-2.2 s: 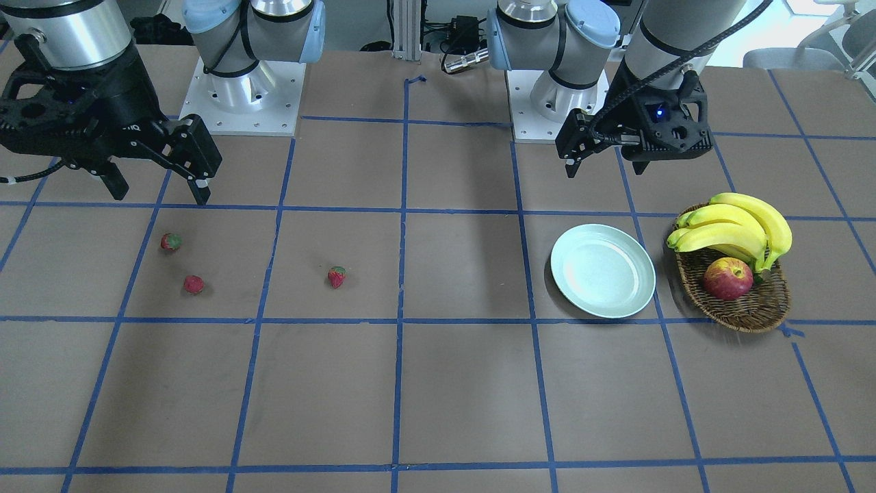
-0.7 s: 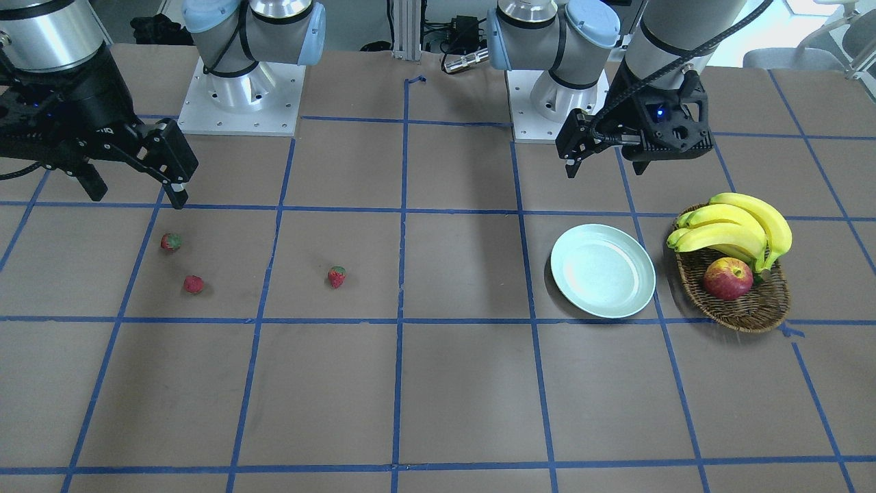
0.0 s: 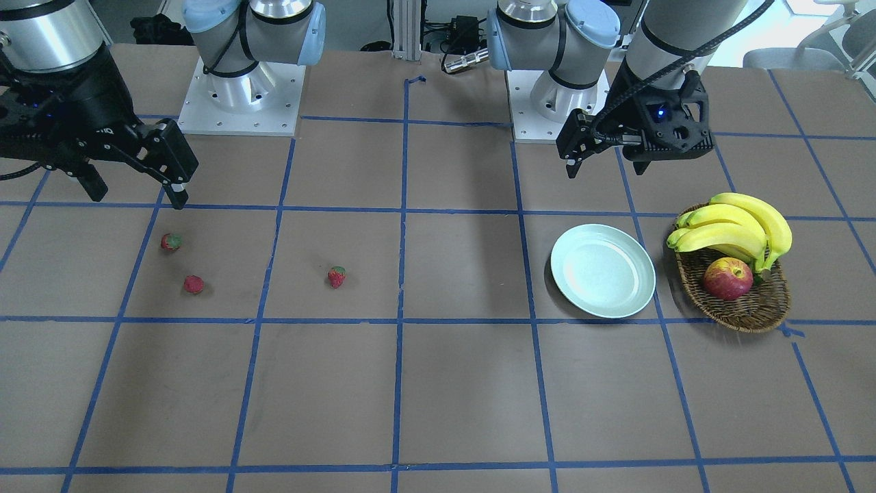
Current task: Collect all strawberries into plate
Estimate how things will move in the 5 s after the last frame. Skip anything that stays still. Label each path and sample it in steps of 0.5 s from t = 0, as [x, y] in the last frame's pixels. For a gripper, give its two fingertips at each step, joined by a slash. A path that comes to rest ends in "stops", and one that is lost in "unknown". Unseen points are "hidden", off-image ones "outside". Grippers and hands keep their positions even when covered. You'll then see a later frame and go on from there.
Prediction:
red strawberry: [335, 277] [335, 277] [335, 277] [335, 277] hidden hidden hidden hidden hidden [454, 255] [451, 257]
robot's right gripper: [180, 204]/[105, 196] [209, 200]/[136, 196] [321, 219]/[258, 219] [359, 266]/[305, 268] [352, 273]/[307, 271] [352, 277]/[314, 272] [342, 278]/[326, 275] [372, 273]/[355, 270] [443, 257]/[427, 256] [463, 254]/[445, 253] [449, 259]/[403, 258]

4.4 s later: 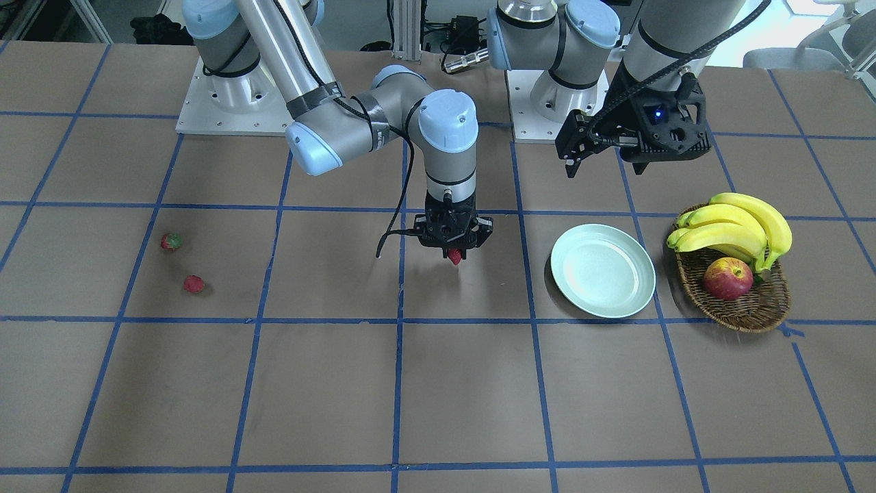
red strawberry: [194, 285] [194, 285] [194, 285] [194, 285] [194, 285] [194, 285] [193, 286] [189, 288] [247, 291] [359, 277] [456, 266]
robot's right gripper: [462, 254]/[446, 253] [465, 255]/[423, 254] [356, 267]/[306, 265] [241, 274]/[187, 271] [215, 272]/[165, 271] [217, 277]/[172, 279] [215, 282]/[178, 285] [197, 286]/[179, 287] [255, 290]/[236, 292] [395, 271]/[378, 272] [467, 267]/[451, 266]

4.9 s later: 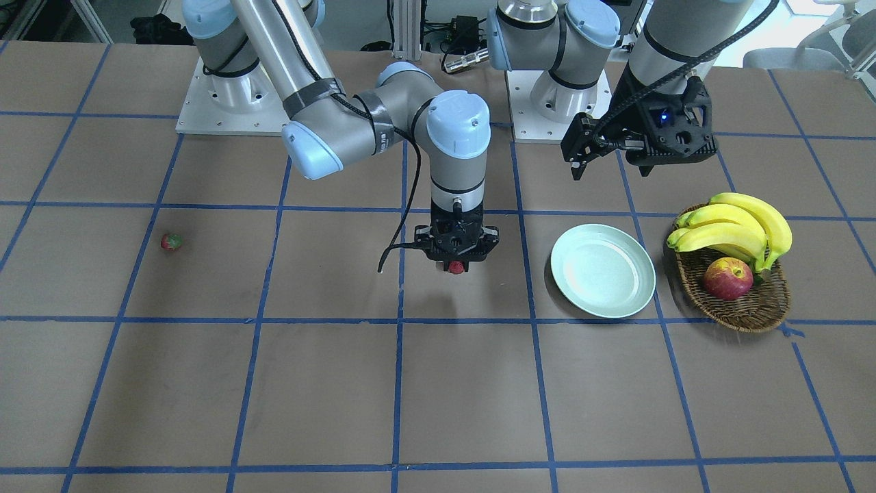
robot's right gripper: [462, 266]/[445, 266] [480, 269]/[463, 268] [479, 272]/[451, 270] [424, 267]/[372, 262] [254, 271]/[197, 266] [189, 261]/[145, 245] [193, 265]/[156, 244] [178, 257]/[141, 234] [183, 252]/[150, 233] [180, 251]/[166, 244] [182, 253]/[168, 247]

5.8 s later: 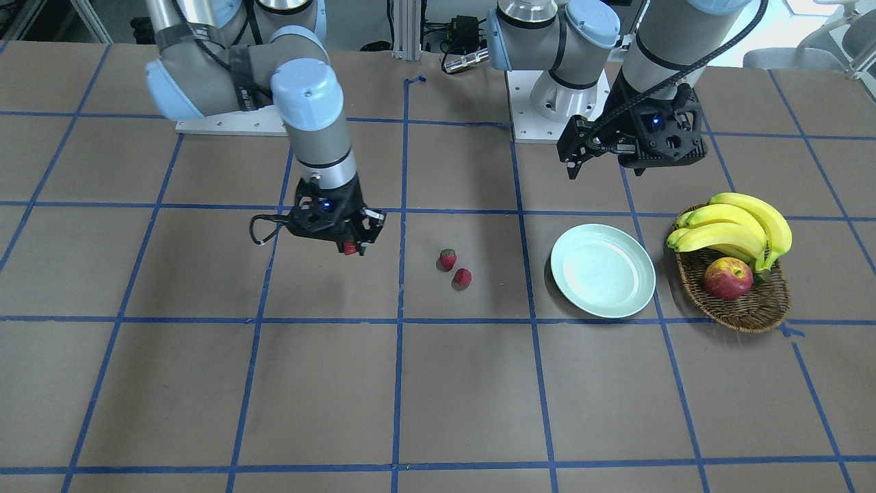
red strawberry: [349, 246] [385, 256] [421, 266] [435, 271] [430, 270] stops
robot's left gripper: [632, 172]/[573, 176] [633, 172]/[573, 176] [636, 171]/[576, 176] [637, 171]/[576, 176] [636, 171]/[576, 176] [635, 172]/[575, 177] [634, 177]/[575, 181] [617, 200]/[559, 203] [575, 234]/[523, 243] [530, 249]/[483, 264] [507, 263]/[464, 279]
robot's right gripper: [354, 252]/[337, 249] [434, 263]/[418, 263] [449, 270]/[432, 271] [447, 273]/[431, 275] [451, 271]/[420, 272] [451, 269]/[404, 272] [344, 253]/[289, 253] [241, 169]/[162, 166] [241, 131]/[157, 136] [253, 156]/[177, 162] [241, 156]/[159, 162]

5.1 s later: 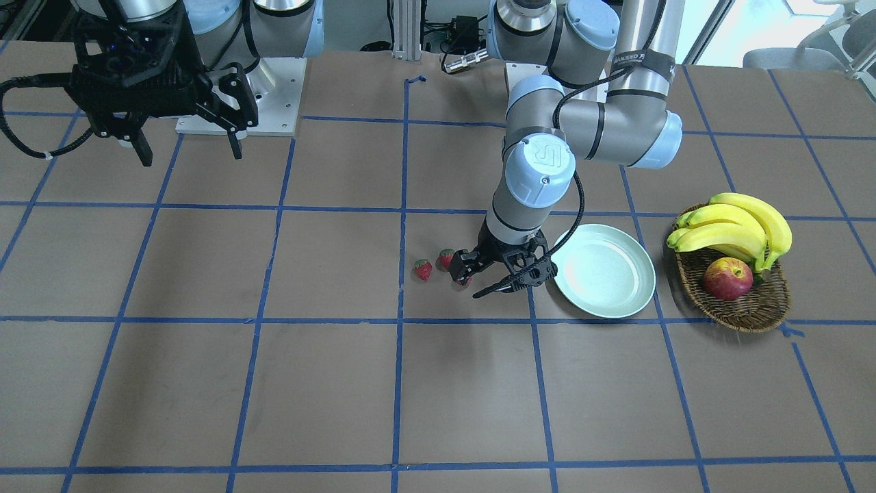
red strawberry: [463, 278] hidden hidden hidden hidden hidden hidden hidden hidden hidden [635, 279]
robot's left gripper: [505, 265]/[462, 280] [497, 273]/[455, 288] [489, 277]/[450, 293] [474, 283]/[457, 289] [471, 285]/[460, 289] [494, 294]/[482, 297] [568, 292]/[555, 294] [619, 282]/[607, 284] [623, 281]/[611, 282] [633, 280]/[607, 283] [621, 280]/[576, 288]
robot's right gripper: [236, 155]/[153, 161] [223, 153]/[139, 154] [223, 156]/[141, 154] [232, 149]/[151, 146] [231, 146]/[148, 145] [225, 139]/[140, 143] [229, 150]/[147, 158] [231, 174]/[153, 182] [216, 178]/[138, 184] stops

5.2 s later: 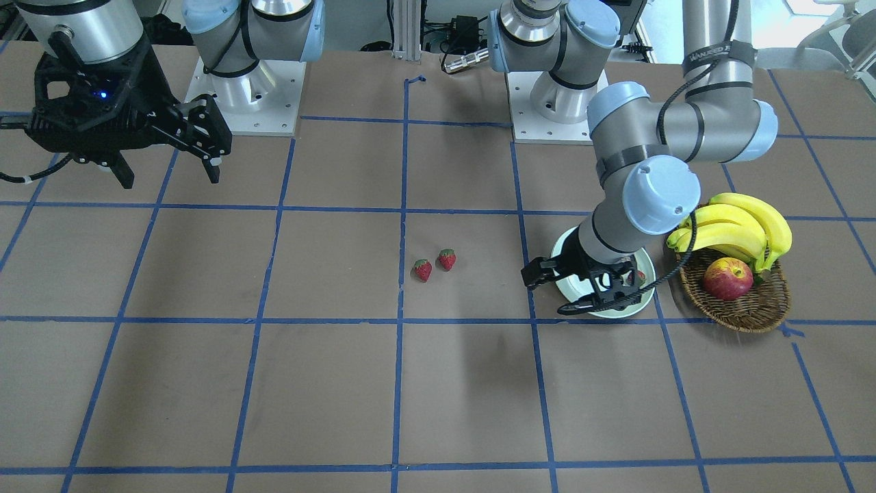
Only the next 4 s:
red strawberry: [446, 259] [446, 259] [446, 259] [448, 260] [457, 263] [481, 270] [564, 275] [592, 277] [595, 278]
robot's left gripper: [581, 277]/[536, 286] [513, 264]/[466, 270] [485, 261]/[442, 265] [474, 255]/[433, 258] [461, 256]/[443, 258] [483, 268]/[468, 270] [574, 275]/[558, 278] [611, 266]/[596, 268] [620, 263]/[594, 268]

